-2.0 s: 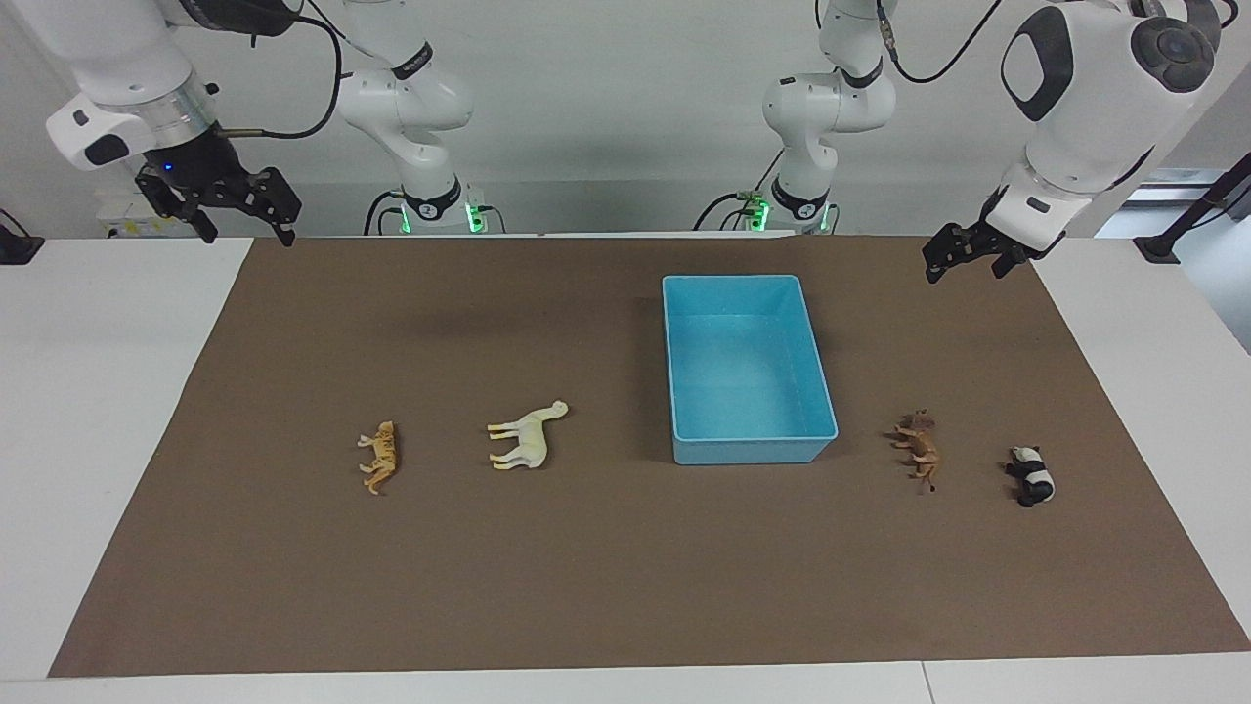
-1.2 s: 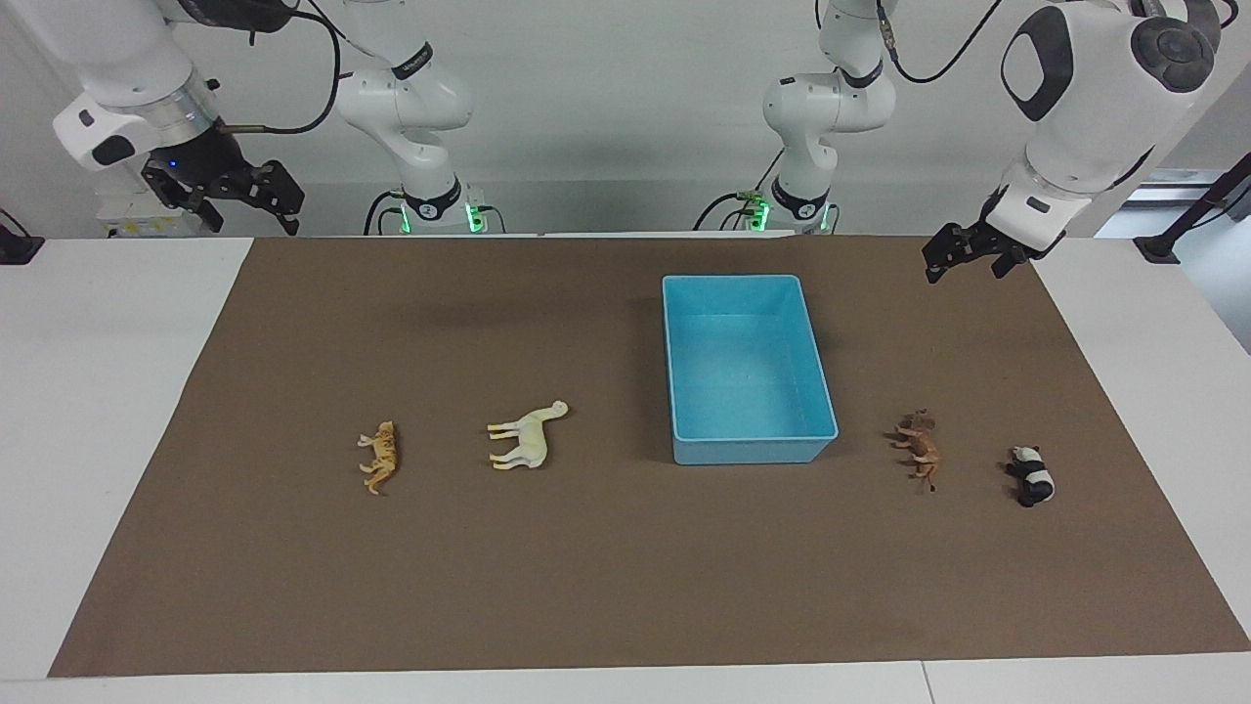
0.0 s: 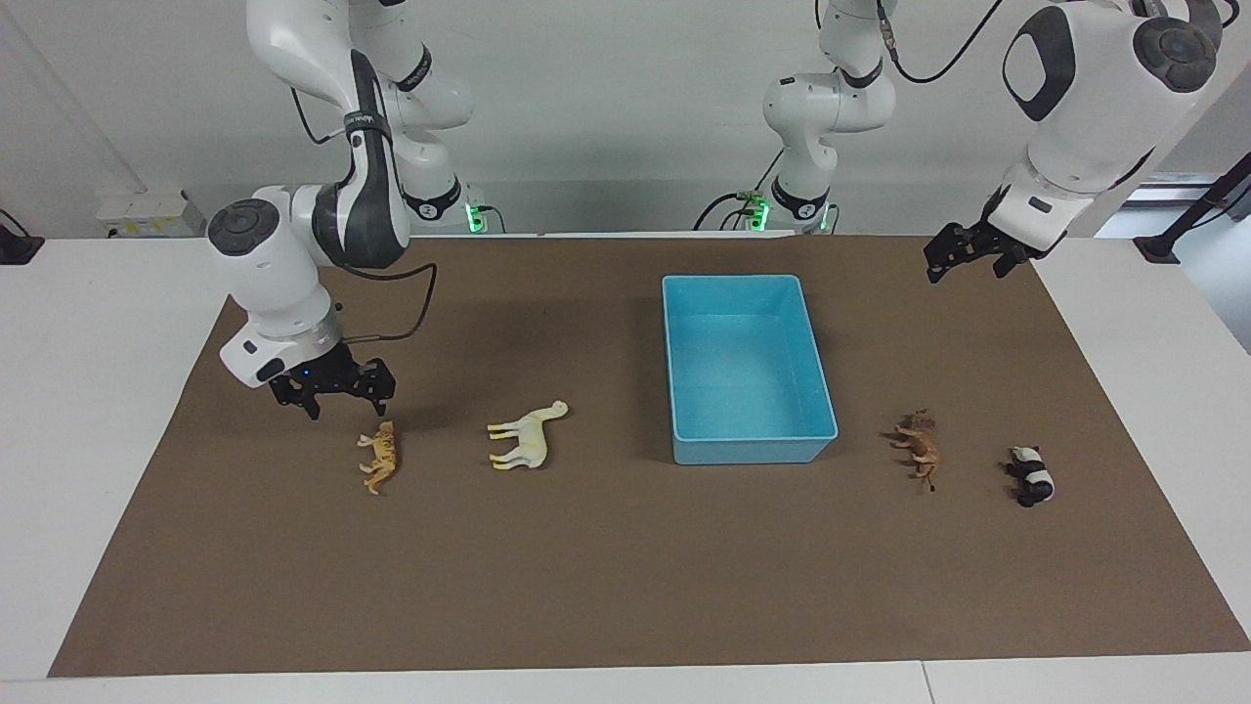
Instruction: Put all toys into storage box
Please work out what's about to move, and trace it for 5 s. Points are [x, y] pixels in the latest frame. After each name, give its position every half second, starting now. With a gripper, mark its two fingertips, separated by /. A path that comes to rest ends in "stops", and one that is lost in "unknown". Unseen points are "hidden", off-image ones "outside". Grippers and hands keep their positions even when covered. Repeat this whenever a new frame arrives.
orange toy tiger: [379, 456] [379, 456] [379, 456] [377, 457] [367, 465] [353, 438] [334, 365] [357, 317] [390, 311] [525, 278] [701, 258]
brown toy lion: [919, 448] [919, 448] [919, 448] [919, 448] [921, 450] [921, 444] [892, 408] [815, 355] [757, 365] [731, 370] [731, 370]
robot's left gripper: [935, 277]/[997, 271] [948, 303]/[1010, 296] [939, 411]/[995, 403] [924, 445]/[974, 435] [907, 452]/[953, 441] [907, 454]/[932, 448] [913, 419]/[928, 413] [772, 361]/[786, 352] [756, 367]/[790, 343] [874, 381]/[920, 362] [1017, 439]/[1070, 423]
robot's right gripper: [316, 414]/[377, 411] [326, 446]/[387, 436] [338, 464]/[396, 453] [345, 467]/[398, 456] [364, 469]/[384, 465] [349, 453]/[371, 449] [325, 359]/[349, 355] [356, 314]/[381, 311] [374, 312]/[398, 309] [511, 283]/[534, 283] [711, 261]/[730, 260]

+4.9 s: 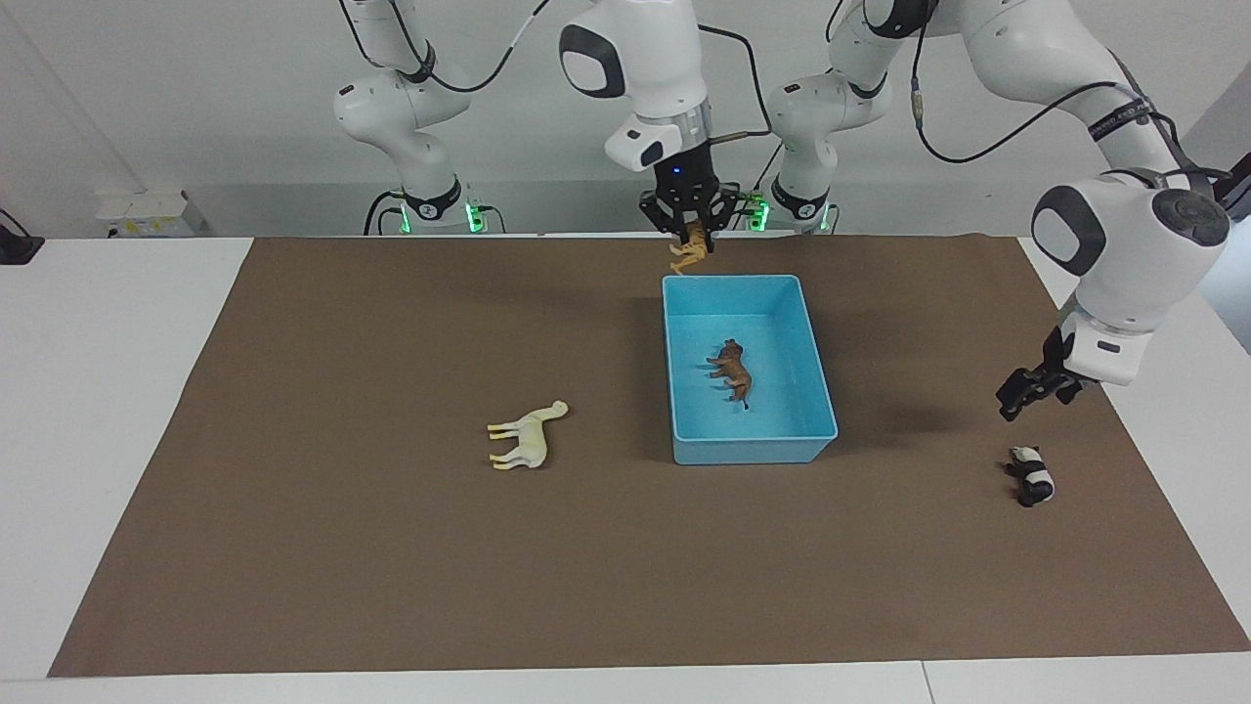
orange toy tiger: [690, 246] [740, 303] [772, 351] stops
cream toy horse: [526, 436] [526, 436] [526, 436] [526, 436] [526, 436] [526, 436] [526, 437] [524, 442] [537, 422] [699, 308] [744, 392]
black and white toy panda: [1030, 475] [1030, 475] [1029, 475] [1017, 464] [963, 423] [909, 383] [766, 374] [716, 403] stops
robot's left gripper: [1012, 419]/[1064, 402] [1036, 493]/[1091, 480] [1021, 498]/[1074, 488] [1026, 499]/[1055, 493] [1011, 489]/[1035, 482] [915, 420]/[935, 406] [760, 383]/[788, 361] [827, 368]/[866, 340] [917, 308]/[975, 298] [903, 289]/[965, 286] [904, 291]/[967, 288]
robot's right gripper: [690, 254]/[710, 252] [732, 311]/[751, 309] [714, 313]/[762, 313] [592, 329]/[654, 336] [496, 410]/[556, 405] [494, 438]/[550, 425] [499, 456]/[553, 442] [513, 462]/[542, 454] [519, 430]/[547, 426] [695, 318]/[727, 314] [730, 355]/[776, 354]

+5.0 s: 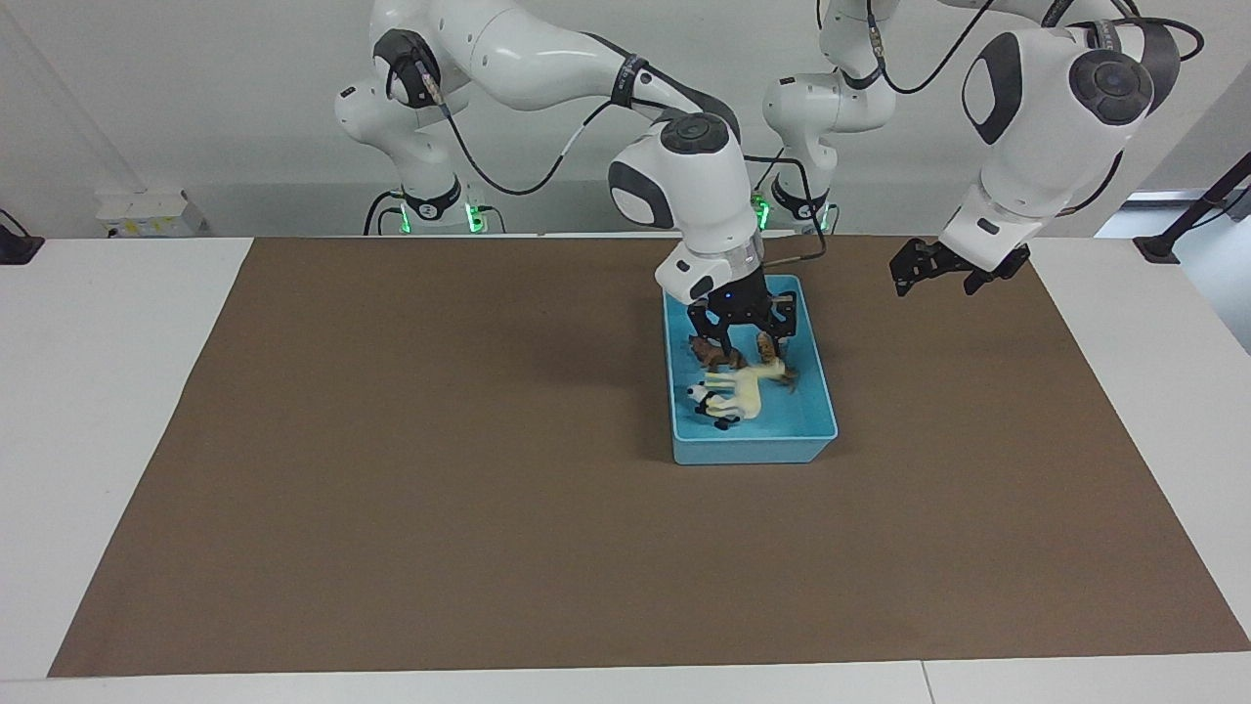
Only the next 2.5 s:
cream toy horse: [743, 391] [754, 401] [762, 409] stops
robot's right gripper: [733, 356]/[775, 355] [699, 338]/[762, 342] [449, 358]/[525, 355] [273, 319]/[352, 315] [224, 204]/[304, 204] [225, 228]/[301, 226]

